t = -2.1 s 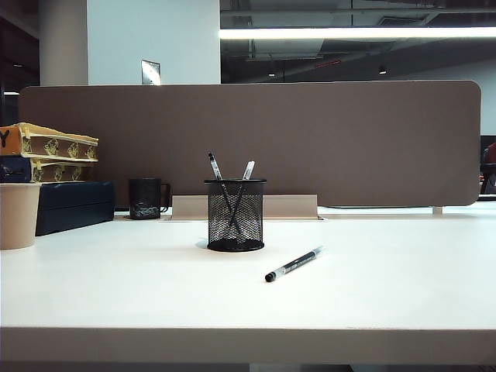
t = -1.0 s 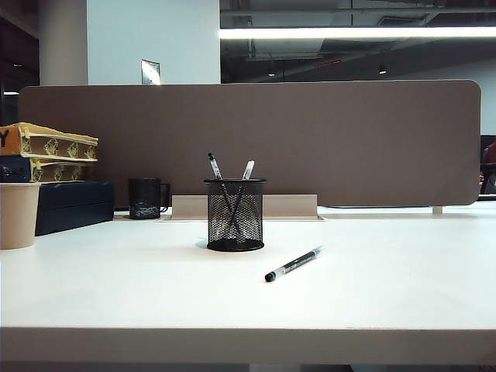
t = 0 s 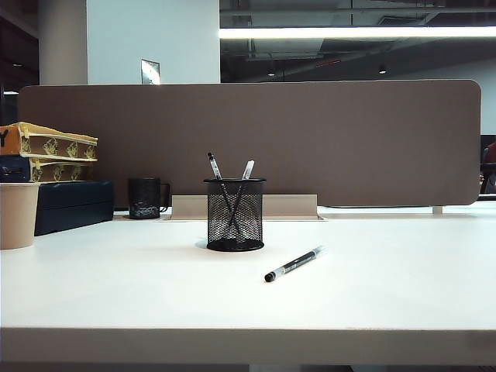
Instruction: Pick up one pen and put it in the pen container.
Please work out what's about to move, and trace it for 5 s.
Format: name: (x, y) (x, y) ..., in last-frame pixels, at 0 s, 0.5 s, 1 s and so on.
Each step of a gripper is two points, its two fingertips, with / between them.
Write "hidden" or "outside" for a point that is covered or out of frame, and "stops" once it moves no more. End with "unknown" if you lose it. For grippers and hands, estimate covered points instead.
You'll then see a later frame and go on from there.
robot's left gripper: outside outside outside/(9, 80) (60, 114)/(72, 107) (68, 101)/(78, 94) (100, 124)/(114, 114) (146, 142)/(160, 131) (193, 170)/(208, 162) (233, 170)/(250, 161) (259, 203)/(285, 197) (254, 236)/(281, 233)
robot's right gripper: outside outside outside (455, 86)/(474, 98) (426, 83)/(442, 96) (403, 118)/(420, 131) (388, 147)/(404, 160) (362, 145)/(378, 158) (352, 159)/(368, 172) (349, 141)/(368, 155) (340, 134)/(358, 147)

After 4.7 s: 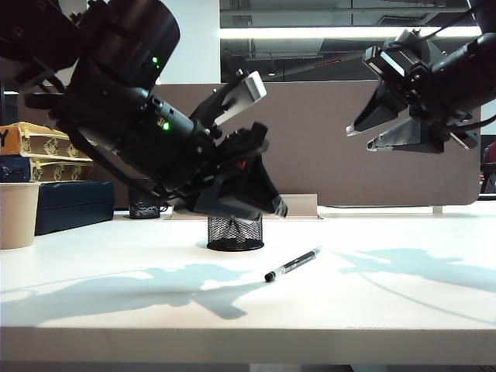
black gel pen with clear cap: (295, 264) (295, 264) (295, 264) (298, 264) (302, 264) (302, 264) (296, 264) (292, 263) (289, 262) (288, 248) (279, 199)
robot's left gripper: (256, 215)/(282, 211) (265, 228)/(291, 226) (284, 221)/(310, 218) (291, 254)/(317, 257) (289, 257)/(316, 261) (279, 258)/(305, 264) (276, 260)/(302, 267) (285, 263)/(293, 265) (286, 262)/(291, 263) (292, 236)/(296, 237) (269, 190)/(273, 191)
robot's right gripper: (347, 133)/(366, 146) (338, 129)/(356, 141) (348, 141)/(367, 152) (357, 142)/(376, 153) stops

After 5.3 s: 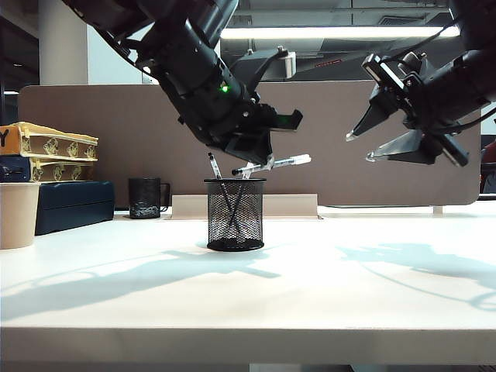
black gel pen with clear cap: (272, 165) (271, 141) (276, 120) (277, 114) (277, 117) (281, 114) (282, 116) (285, 122) (286, 129) (271, 119) (263, 129)
robot's left gripper: (265, 161)/(269, 162) (264, 133)/(268, 134) (269, 116)/(273, 116) (270, 110)/(275, 110) (270, 113)/(274, 113) (275, 110)/(280, 110) (275, 111)/(280, 111) (269, 112)/(283, 112) (198, 116)/(212, 117) (190, 124)/(209, 126) (163, 132)/(180, 134)
robot's right gripper: (348, 138)/(366, 157) (333, 104)/(346, 135) (313, 107)/(325, 139) (298, 87)/(308, 120) (292, 99)/(299, 122) (293, 103)/(298, 118) (294, 108)/(296, 112) (295, 111)/(296, 115) (295, 116)/(296, 119) (273, 96)/(275, 99) (266, 112)/(268, 114)

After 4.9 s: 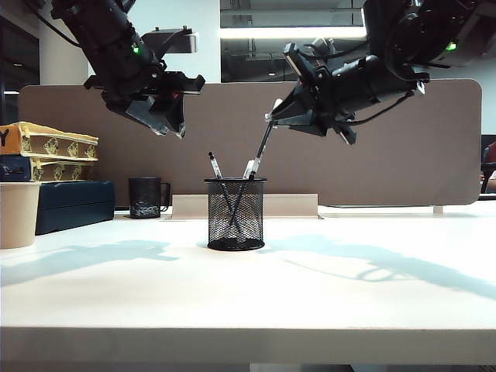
black gel pen with clear cap: (265, 139) (257, 124) (252, 153) (254, 179) (247, 197) (245, 202) stops
robot's left gripper: (166, 130)/(183, 133) (162, 132)/(179, 134) (162, 132)/(179, 134) (162, 132)/(179, 134) (162, 132)/(179, 134) (158, 132)/(175, 134) (149, 122)/(166, 123) (142, 111)/(159, 112) (124, 103)/(142, 104) (114, 89)/(132, 90) (94, 101)/(113, 102)
robot's right gripper: (268, 120)/(270, 122) (259, 103)/(261, 105) (251, 135)/(253, 136) (251, 157)/(253, 158) (248, 165)/(257, 171) (247, 157)/(258, 165) (265, 123)/(276, 132) (273, 101)/(284, 109) (287, 71)/(299, 79) (305, 62)/(317, 69) (350, 33)/(364, 39)

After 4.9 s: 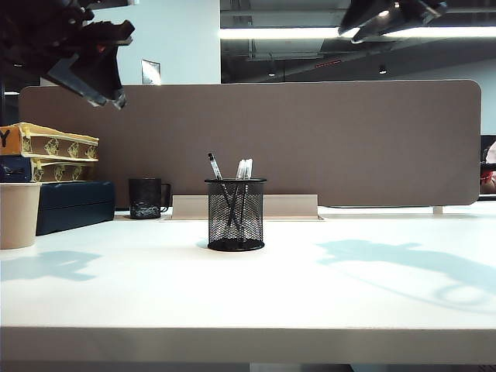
robot's left gripper: (104, 102)/(122, 103) (82, 76)/(102, 77) (52, 76)/(73, 77) (24, 74)/(47, 73) outside outside outside outside outside outside outside
robot's right gripper: (337, 35)/(350, 41) (371, 23)/(385, 29) (405, 13)/(421, 20) (440, 37)/(458, 46) (463, 77)/(489, 89) outside outside outside outside outside outside

